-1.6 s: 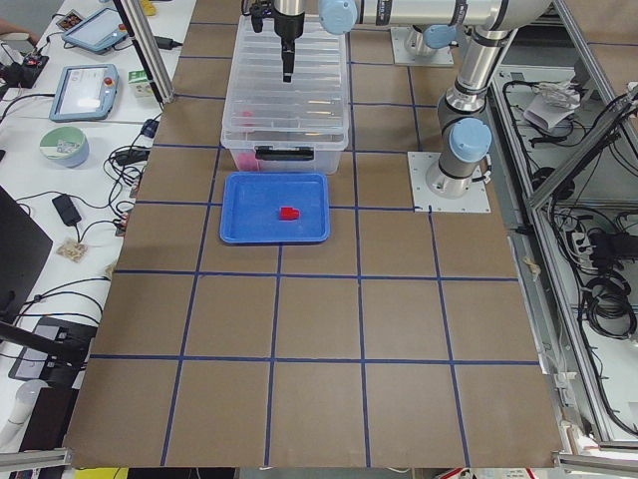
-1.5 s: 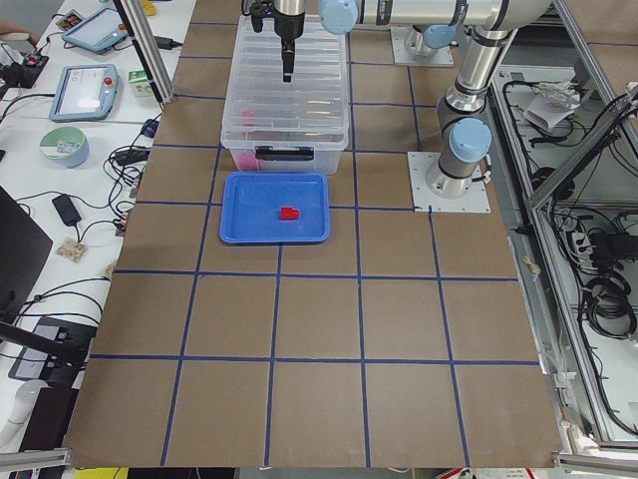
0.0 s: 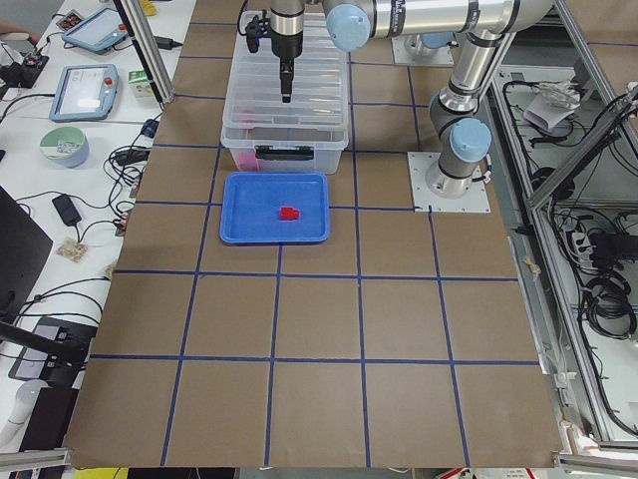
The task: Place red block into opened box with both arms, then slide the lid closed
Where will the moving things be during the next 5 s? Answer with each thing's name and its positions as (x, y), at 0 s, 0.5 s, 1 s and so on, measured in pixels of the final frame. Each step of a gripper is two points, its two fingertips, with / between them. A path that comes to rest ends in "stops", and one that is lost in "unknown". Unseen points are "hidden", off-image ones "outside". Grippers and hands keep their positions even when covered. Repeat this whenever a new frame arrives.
red block: (289, 214) (289, 214) (289, 214) (289, 214) (289, 214) (289, 214) (289, 214) (289, 208) (288, 173) (286, 139) (286, 112)
clear plastic box lid: (287, 68) (288, 63) (288, 59) (289, 47) (290, 35) stops
robot's left gripper: (287, 103)/(287, 83) (279, 143)/(281, 118) (270, 182)/(272, 156) (273, 210)/(274, 185) (276, 221)/(277, 197) (277, 224)/(278, 200) (280, 228)/(280, 205) (283, 224)/(282, 210) (268, 201)/(268, 192) (264, 125)/(264, 116) (280, 123)/(279, 116)
robot's right gripper: (279, 26)/(280, 13) (279, 23)/(279, 10) (279, 15)/(278, 3) (280, 5)/outside outside outside outside outside outside outside outside

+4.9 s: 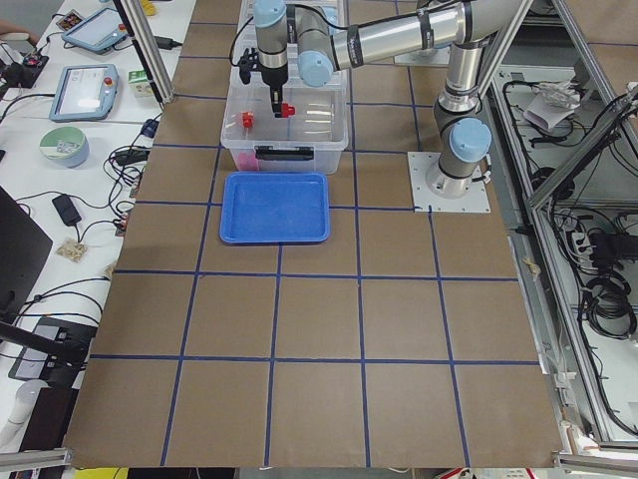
red block: (285, 110) (291, 125) (296, 141) stops
clear plastic box lid: (290, 34) (290, 34) (290, 34) (290, 34) (290, 34) (290, 34) (290, 34) (290, 34) (290, 36) (290, 38) (289, 48)
robot's left gripper: (278, 119)/(278, 111) (291, 140)/(291, 133) (294, 145)/(293, 136) (283, 137)/(282, 118) (279, 101)/(278, 82) (281, 84)/(280, 65) (277, 83)/(276, 64) (276, 86)/(274, 66) stops
robot's right gripper: outside outside outside outside outside outside outside outside outside outside (287, 3)/outside

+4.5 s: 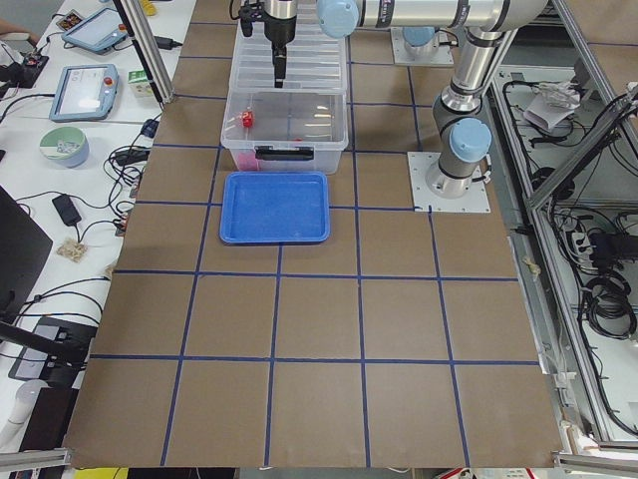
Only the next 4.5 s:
clear plastic box lid: (290, 38) (289, 48) (288, 61) (288, 68) (287, 74) stops
robot's right gripper: outside (287, 3)/outside (286, 13)/(286, 2) (287, 21)/(286, 10) (284, 20)/(284, 8) outside outside stops

